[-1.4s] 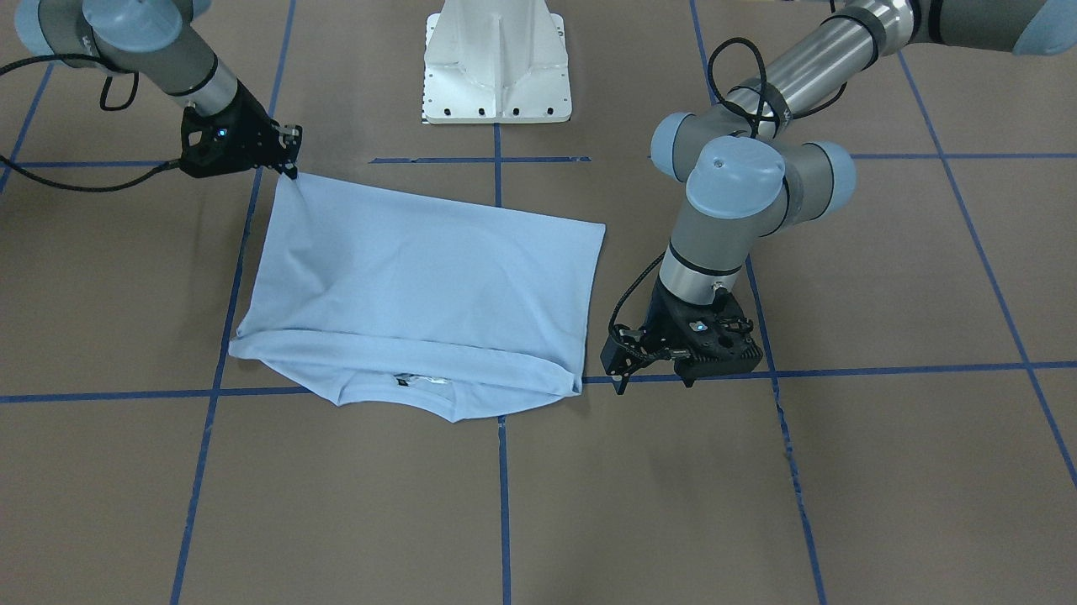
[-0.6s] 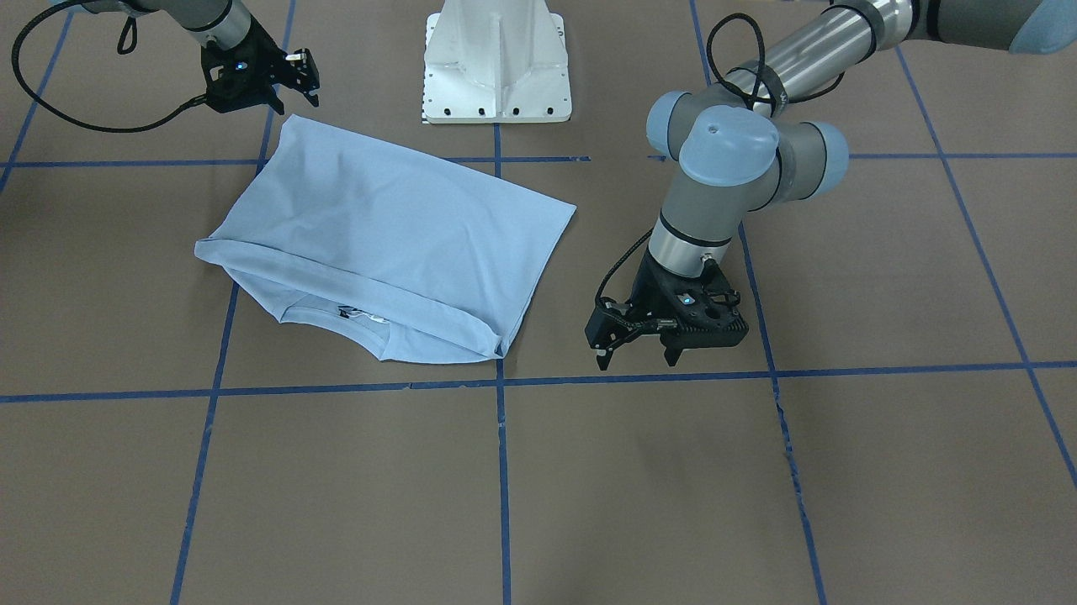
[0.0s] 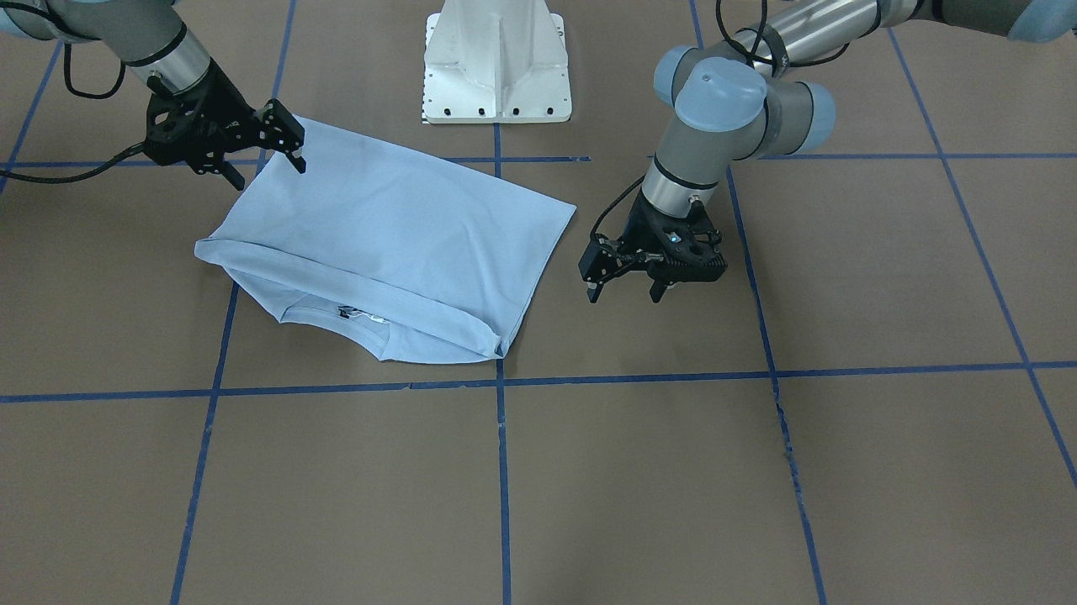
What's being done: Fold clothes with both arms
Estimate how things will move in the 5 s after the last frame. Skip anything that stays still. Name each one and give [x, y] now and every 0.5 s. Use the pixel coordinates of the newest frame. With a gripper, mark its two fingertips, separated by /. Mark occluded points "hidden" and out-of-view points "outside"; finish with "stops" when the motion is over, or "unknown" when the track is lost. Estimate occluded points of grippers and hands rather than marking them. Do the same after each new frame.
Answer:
light blue T-shirt: [390, 249] [390, 249] [390, 249] [390, 249] [390, 249] [390, 249] [418, 263] [452, 295] [483, 333] [510, 367] [513, 375]
robot's left gripper: [650, 303]/[592, 302] [607, 229]/[557, 237] [586, 196]/[545, 213] [583, 201]/[547, 218] [578, 210]/[549, 223] [561, 214]/[555, 216] [584, 248]/[583, 248] [623, 339]/[621, 340] [663, 442]/[661, 443] [624, 501]/[621, 501] [615, 519]/[608, 521]
robot's right gripper: [304, 170]/[248, 185] [275, 223]/[215, 231] [276, 234]/[215, 238] stops

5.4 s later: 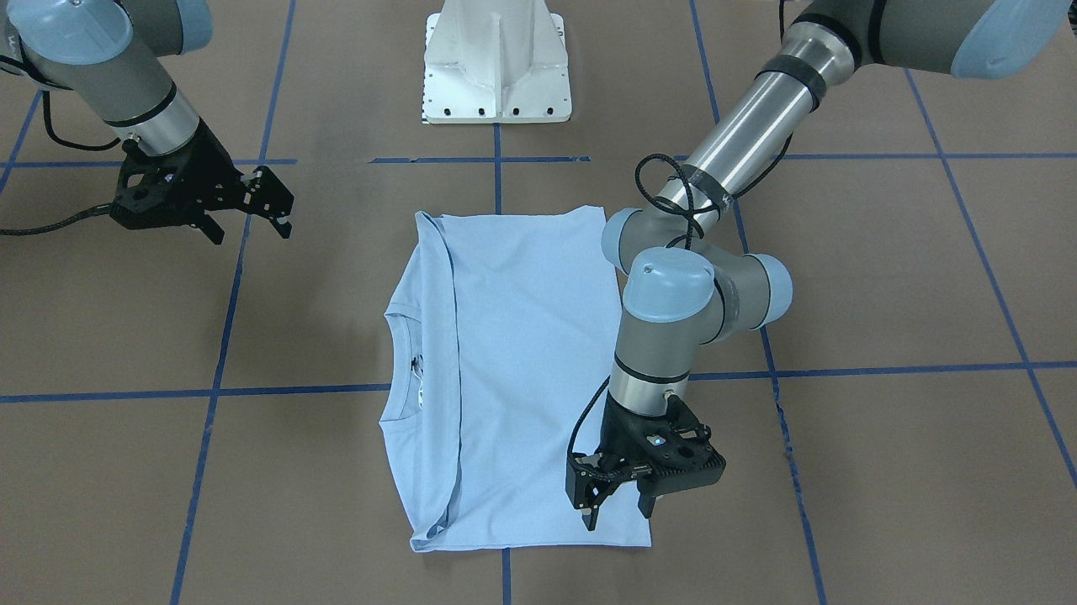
light blue T-shirt: [515, 382] [515, 382] [515, 382] [515, 382] [515, 382] [515, 382] [515, 382] [515, 382] [499, 370] [479, 357] [465, 349]
robot's left gripper: [640, 516]/[589, 526] [674, 469]/[609, 477] [696, 400]/[631, 404] [694, 383]/[631, 386] [688, 380]/[625, 383] [678, 374]/[616, 378] [676, 373]/[614, 377] [675, 372]/[613, 376] [667, 368]/[607, 372] stops
robot's right gripper: [293, 234]/[231, 240] [372, 235]/[308, 240] [448, 225]/[387, 236] [475, 217]/[424, 235] [473, 227]/[435, 242] [454, 234]/[427, 246] [447, 238]/[432, 244] [437, 241]/[436, 242] [414, 244]/[414, 244] [333, 226]/[332, 226] [339, 222]/[304, 230]

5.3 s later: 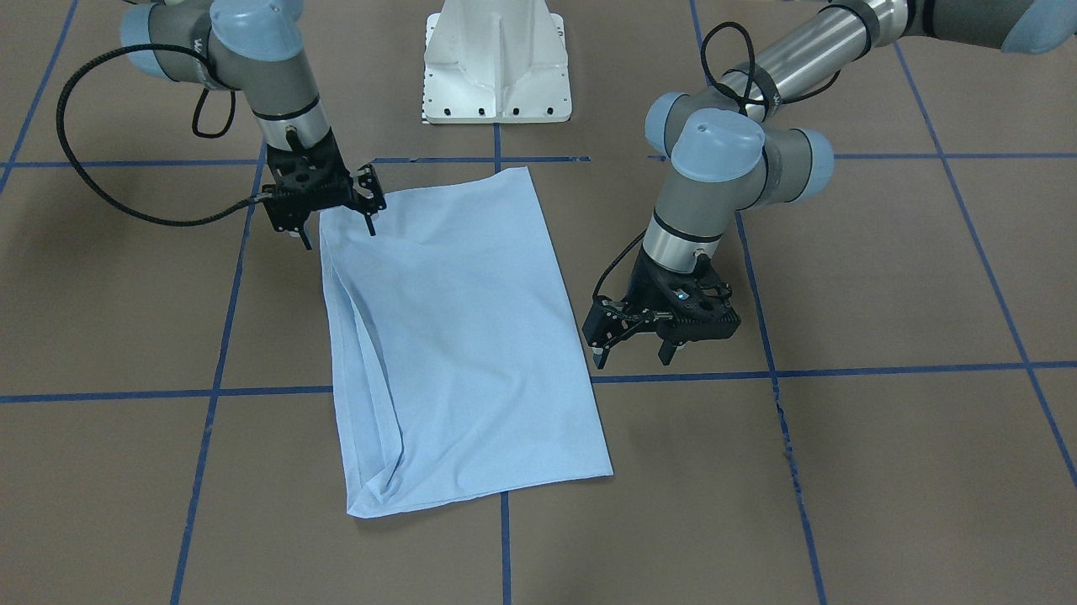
robot's left gripper: [659, 363]/[598, 366] [655, 362]/[594, 364] [648, 358]/[586, 358] [645, 357]/[582, 357] [643, 357]/[581, 356] [641, 357]/[578, 356] stops
robot's right gripper: [376, 240]/[318, 253] [419, 315]/[356, 329] [396, 341]/[334, 357] [384, 344]/[322, 360] [379, 347]/[318, 363] [376, 347]/[315, 362] [374, 347]/[313, 362] [344, 360]/[281, 376] [322, 372]/[256, 389] [376, 406]/[309, 424] [393, 420]/[329, 439]

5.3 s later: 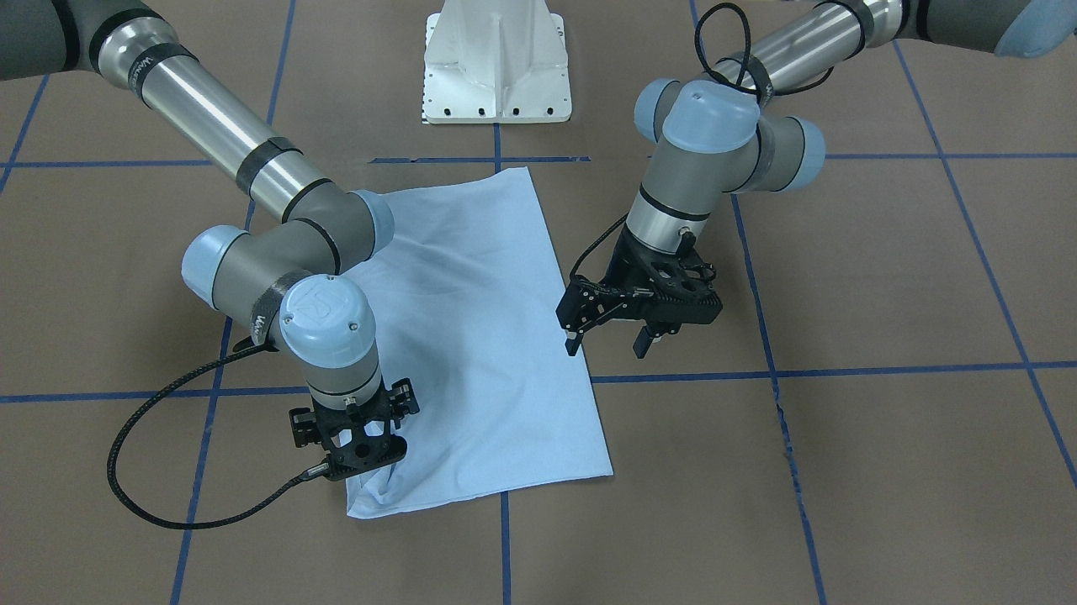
robot's left gripper: [634, 356]/[571, 353] [633, 356]/[570, 353] [632, 356]/[569, 353] [628, 355]/[565, 351] [587, 278]/[534, 282] [532, 180]/[490, 195] [533, 166]/[495, 183] [530, 166]/[495, 182] [527, 169]/[497, 183] [525, 171]/[499, 183] [520, 174]/[502, 183]
robot's right gripper: [393, 423]/[328, 442] [373, 433]/[308, 451] [335, 453]/[266, 471] [354, 456]/[283, 477] [350, 370]/[284, 392] [325, 273]/[262, 286] [329, 260]/[267, 271] stops

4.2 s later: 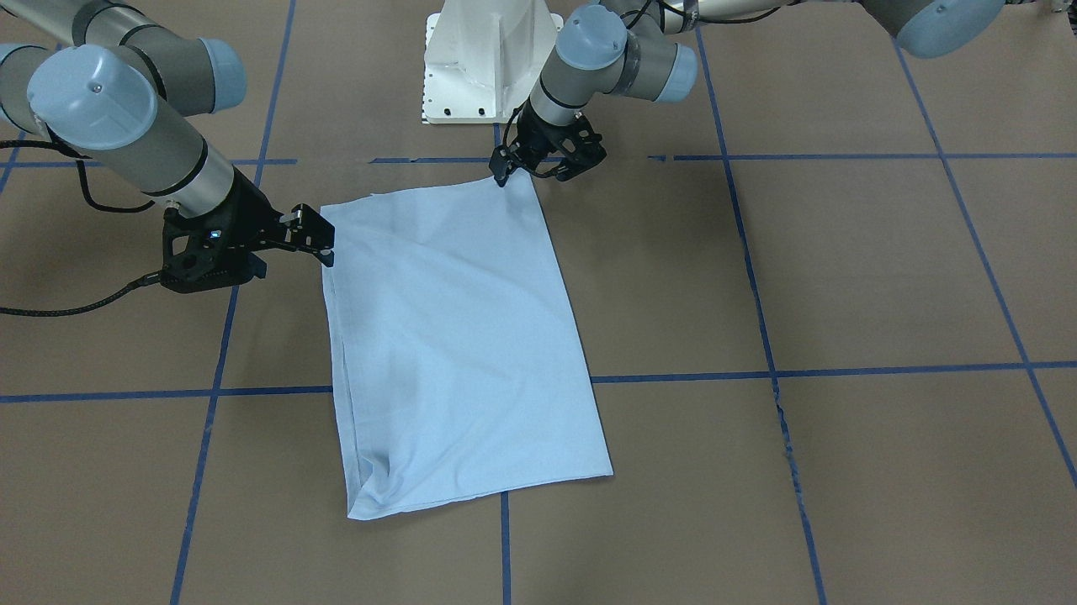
robot's left gripper: [527, 170]/[497, 183] [525, 172]/[499, 184] [515, 177]/[507, 181] [513, 180]/[511, 181] [520, 179]/[519, 179] [527, 171]/[525, 172] [525, 169]/[524, 170] stops
robot's right gripper: [329, 262]/[268, 272] [329, 262]/[267, 272] [328, 262]/[267, 272] [331, 264]/[270, 274] [353, 254]/[293, 259] [414, 207]/[360, 203] [431, 194]/[382, 183] [406, 205]/[360, 190] [405, 205]/[358, 190] [397, 204]/[369, 195] [390, 202]/[388, 202]

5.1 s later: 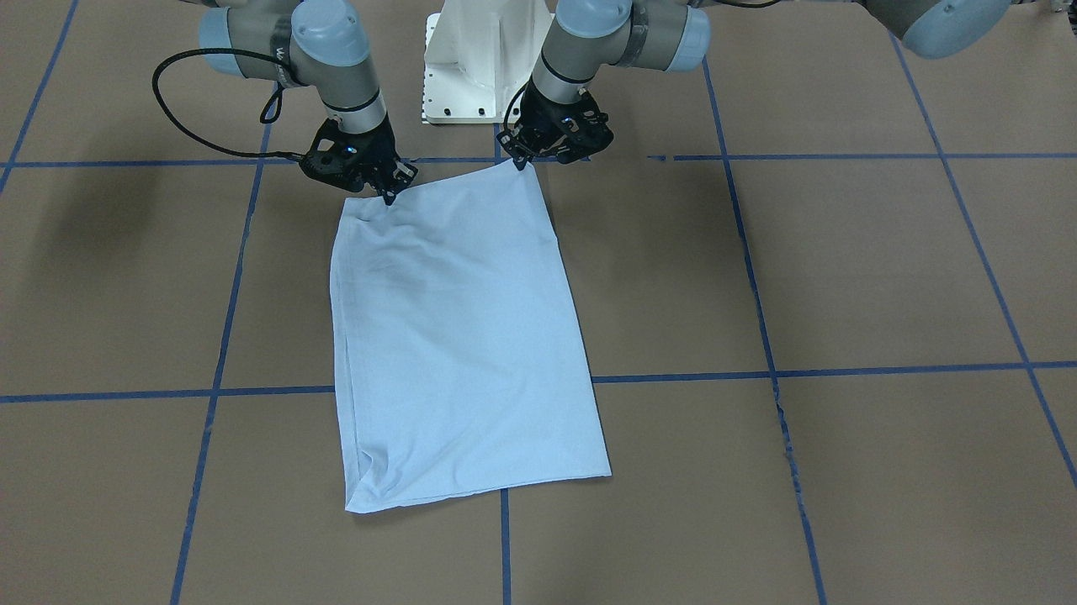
light blue T-shirt: [461, 341] [468, 309] [475, 277] [483, 245] [486, 273] [488, 291] [487, 300] [486, 309] stops
robot's left gripper: [519, 167]/[518, 168] [528, 161]/[526, 162] [535, 101]/[534, 101] [540, 84]/[538, 84] [556, 153]/[554, 153] [565, 244]/[563, 244] [612, 367]/[594, 375] [642, 379]/[590, 397] [677, 339]/[624, 350] [683, 328]/[630, 340] [680, 328]/[627, 339]
robot's right gripper: [392, 203]/[390, 203] [403, 196]/[401, 196] [411, 129]/[409, 129] [423, 113]/[422, 113] [426, 186]/[424, 186] [426, 270]/[425, 269] [406, 372]/[389, 362] [395, 411]/[342, 381] [428, 339]/[370, 319] [435, 317]/[376, 306] [401, 347]/[340, 339]

